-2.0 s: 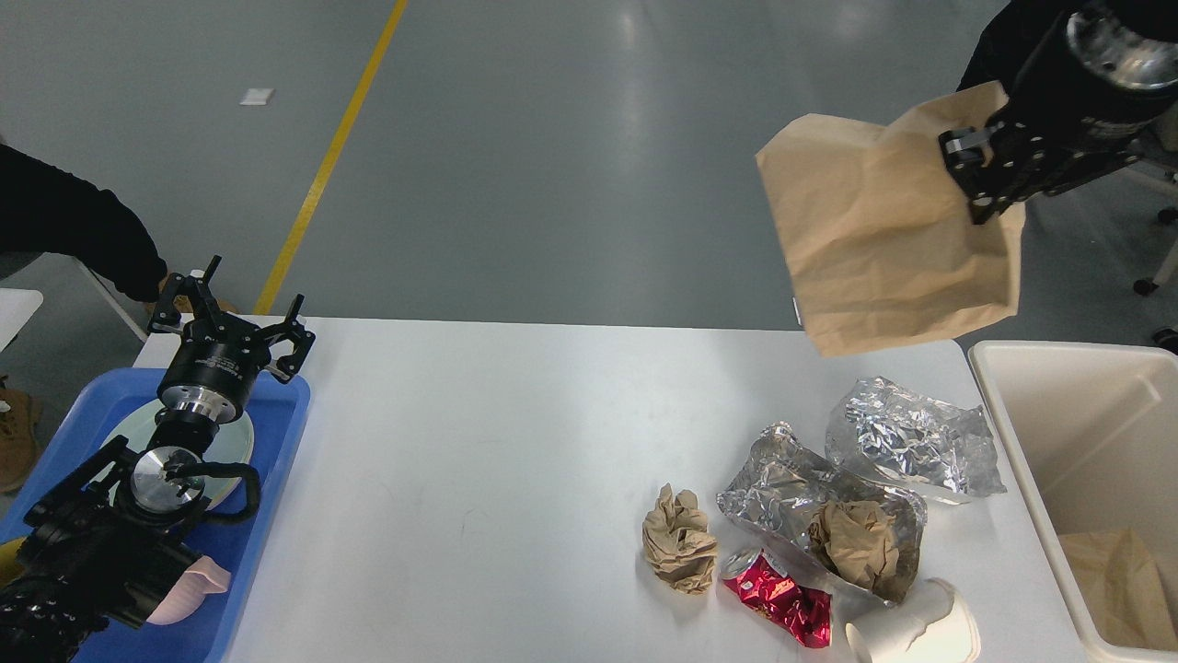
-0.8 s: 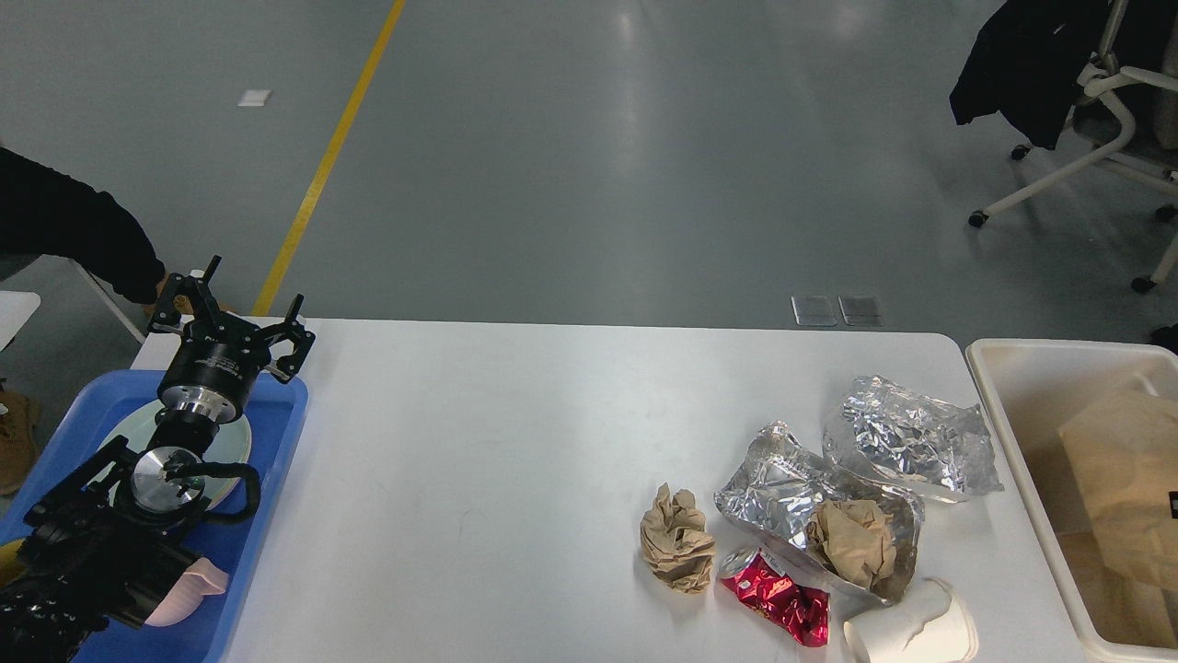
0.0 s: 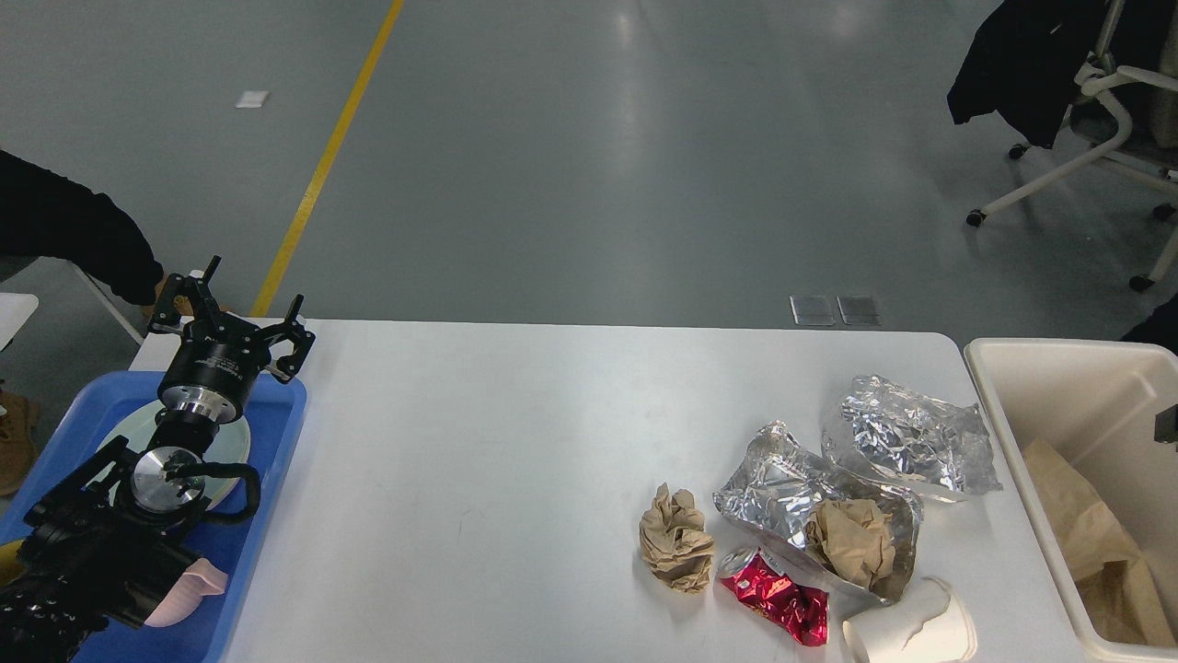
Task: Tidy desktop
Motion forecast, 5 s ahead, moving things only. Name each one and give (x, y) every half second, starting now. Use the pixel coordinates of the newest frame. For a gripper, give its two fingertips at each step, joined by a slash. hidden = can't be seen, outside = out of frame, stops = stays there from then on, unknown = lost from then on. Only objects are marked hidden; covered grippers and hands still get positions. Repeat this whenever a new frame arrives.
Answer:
robot's right gripper: outside (984, 373)/(1084, 373) (802, 270)/(895, 240) (847, 255)/(945, 226) (981, 221)/(1101, 212) (1011, 218)/(1133, 213) (1027, 420)/(1125, 427) (956, 440)/(1039, 450) (925, 472)/(1000, 485) (954, 491)/(969, 494) (920, 465)/(997, 479)

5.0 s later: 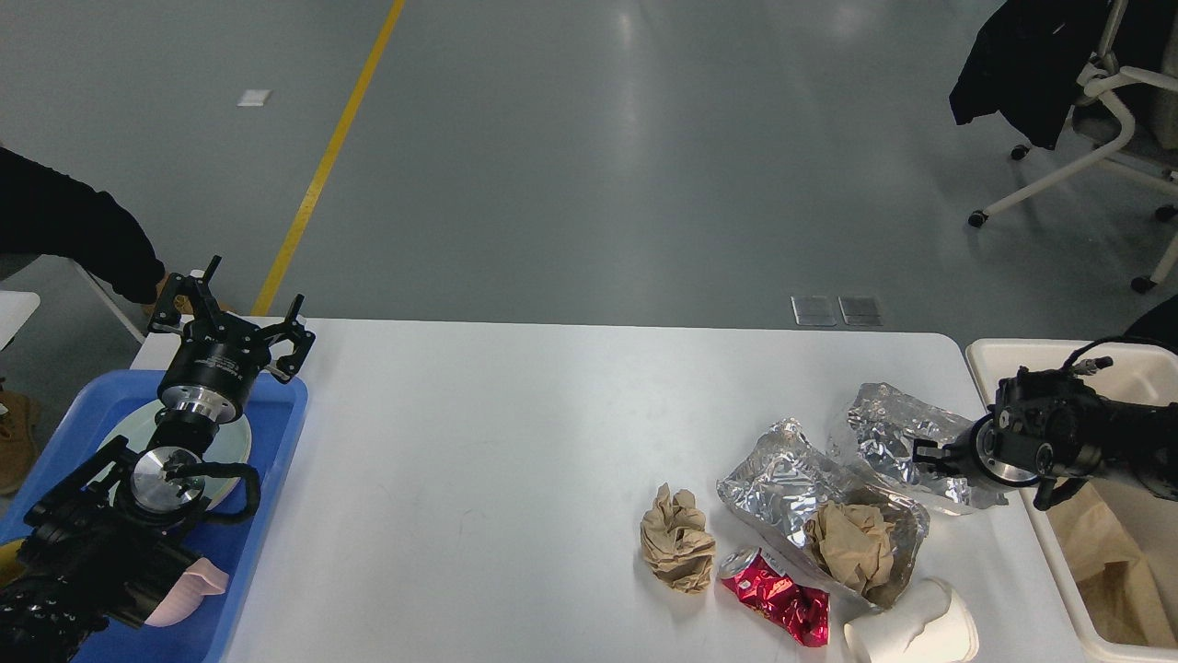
crumpled aluminum foil sheet: (922, 448) (922, 449) (922, 449) (922, 449) (922, 449) (922, 449) (922, 449) (918, 446) (918, 446) (900, 436) (880, 417)
robot's right gripper: (923, 466)/(995, 479) (973, 339)/(1068, 341) (849, 171)/(954, 145) (871, 183)/(976, 165) (1084, 308)/outside (1023, 436)/(1112, 449) (983, 462)/(1066, 479) (942, 485)/(1021, 502) (953, 498)/(995, 508) (949, 510)/(949, 510) (950, 461)/(950, 461)

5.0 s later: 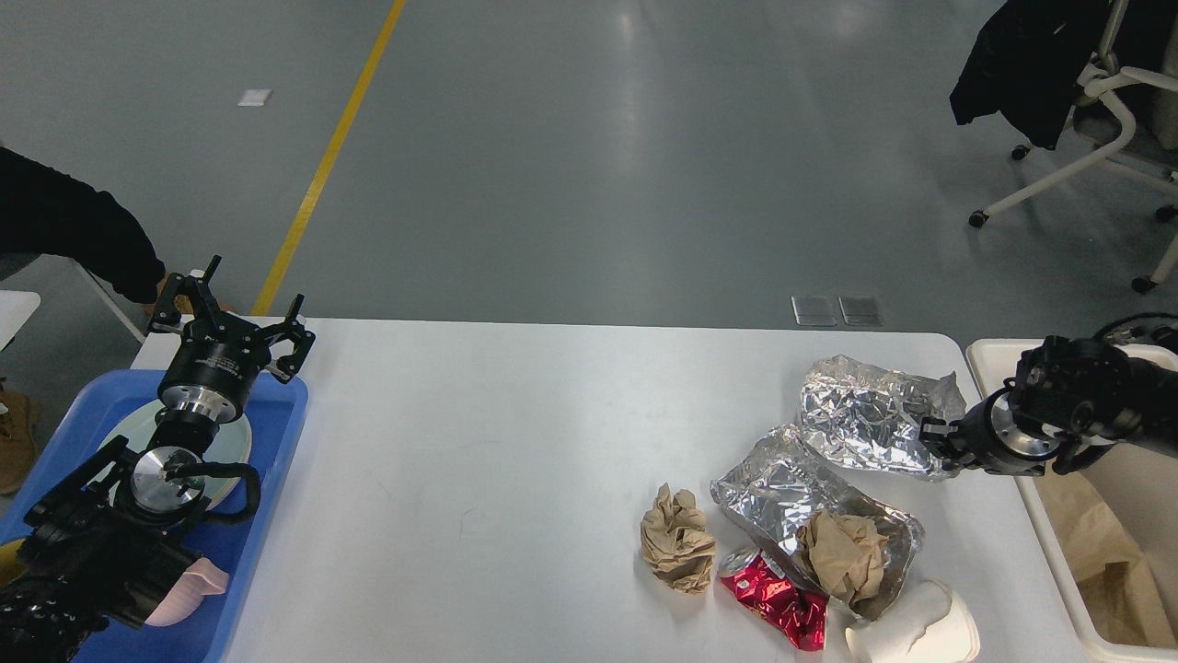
crumpled aluminum foil sheet: (880, 416) (925, 267) (984, 103) (1075, 132) (1166, 363) (1148, 536) (1133, 573) (1131, 590) stops
robot's right gripper: (951, 458)/(951, 458) (1017, 315)/(1017, 315) (1115, 132)/(1115, 132) (1173, 133)/(1173, 133) outside outside outside outside (1097, 249)/outside (810, 117)/(914, 73) (819, 160)/(918, 121)

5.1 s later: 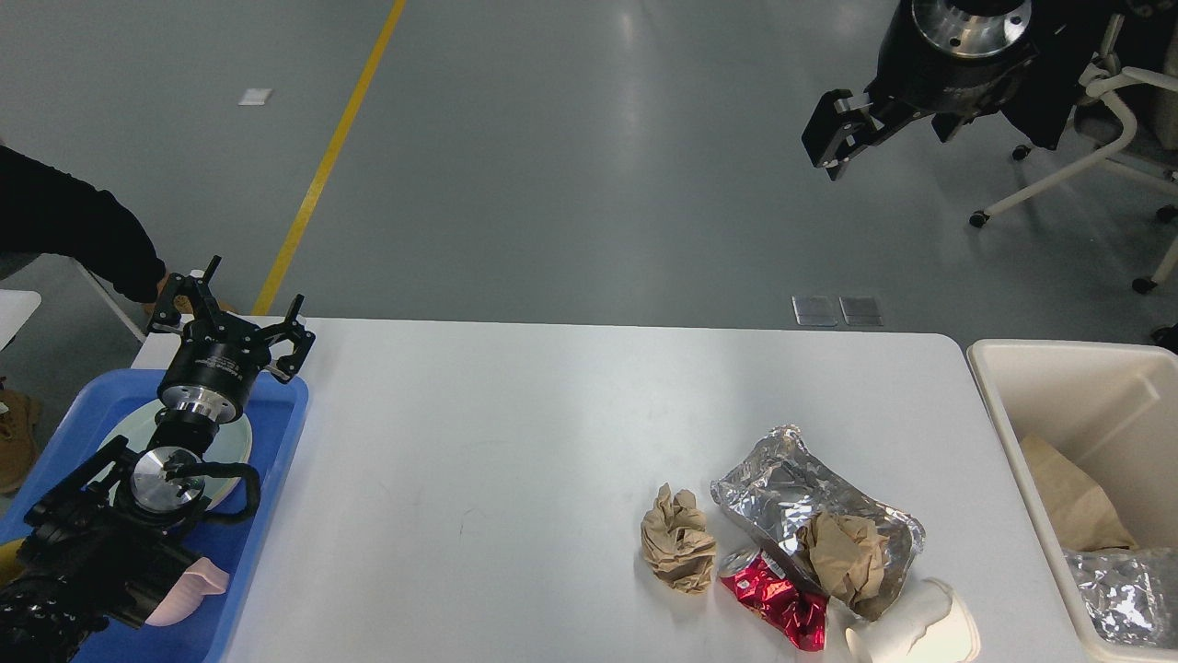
robot's right gripper: (842, 170)/(942, 136) (942, 200)/(1052, 180) (947, 233)/(1057, 213) (969, 483)/(1067, 474) (933, 521)/(1023, 517) (848, 513)/(927, 522) (832, 522)/(910, 546) (888, 499)/(965, 533) (911, 524)/(989, 560) (896, 522)/(973, 557) (876, 520)/(944, 551)

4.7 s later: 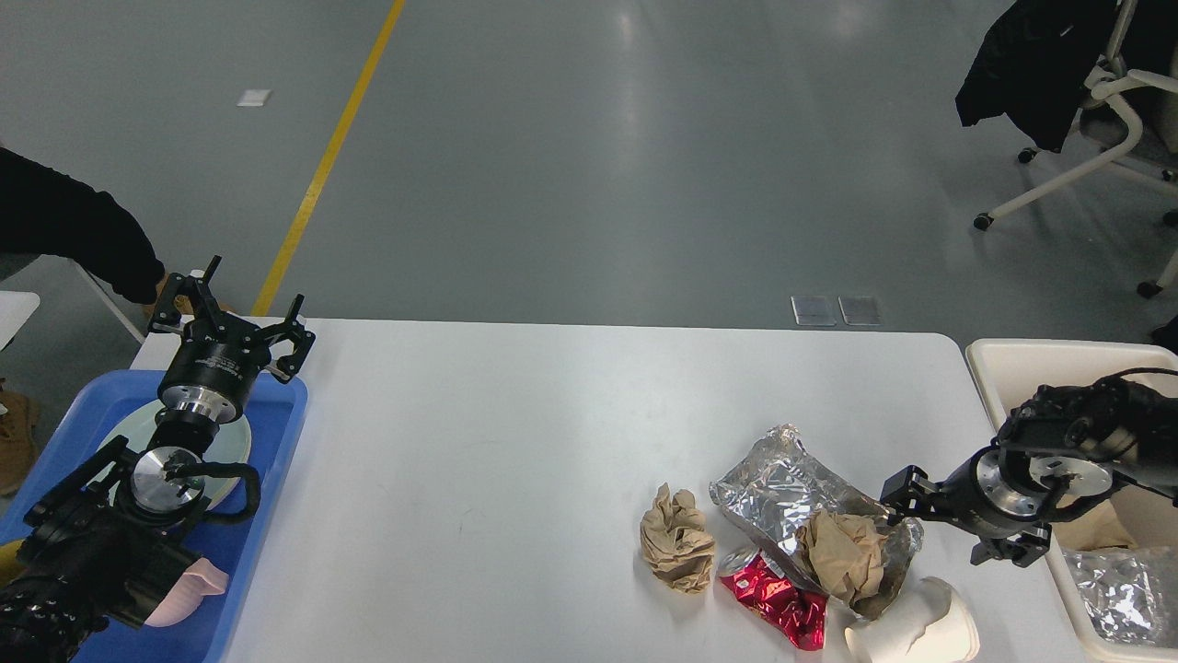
aluminum foil tray: (817, 518) (817, 518) (817, 518) (816, 520) (799, 514) (788, 498) (805, 470) (824, 443) (844, 381) (860, 306) (947, 341)
crumpled brown paper ball: (843, 554) (843, 554) (843, 554) (841, 558) (823, 549) (808, 526) (812, 488) (810, 444) (803, 367) (809, 296) (907, 334)
robot's right gripper: (890, 521)/(966, 555) (875, 520)/(943, 551) (879, 521)/(947, 553) (875, 538)/(938, 568) (894, 554)/(894, 554) (867, 533)/(867, 533) (873, 490)/(873, 490) (920, 459)/(920, 459) (931, 423)/(931, 423) (971, 298)/(971, 298) (977, 260)/(977, 260)

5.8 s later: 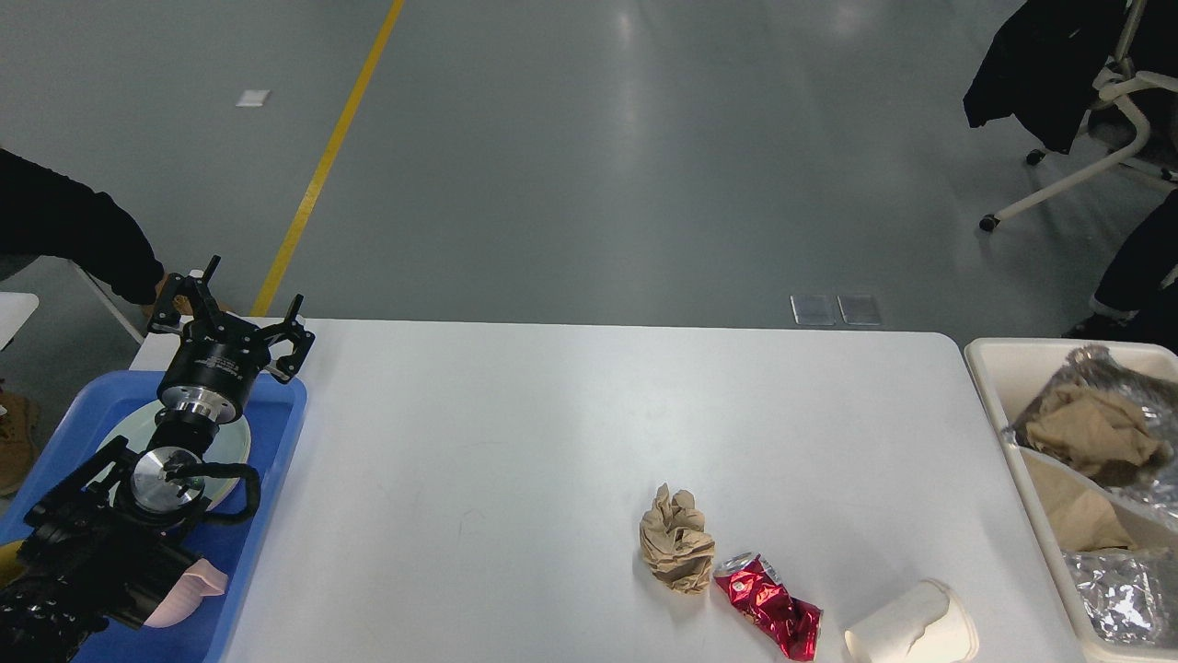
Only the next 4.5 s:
aluminum foil tray: (1112, 431) (1140, 484) (1131, 516) (1101, 537) (1105, 553) stops
crumpled brown paper ball: (1093, 427) (1118, 483) (1105, 511) (1073, 526) stops
robot's right gripper: outside outside outside outside (1173, 568)/outside outside (872, 211)/(971, 187) (818, 280)/(908, 244) (845, 412)/(932, 400) (790, 460)/(869, 452)

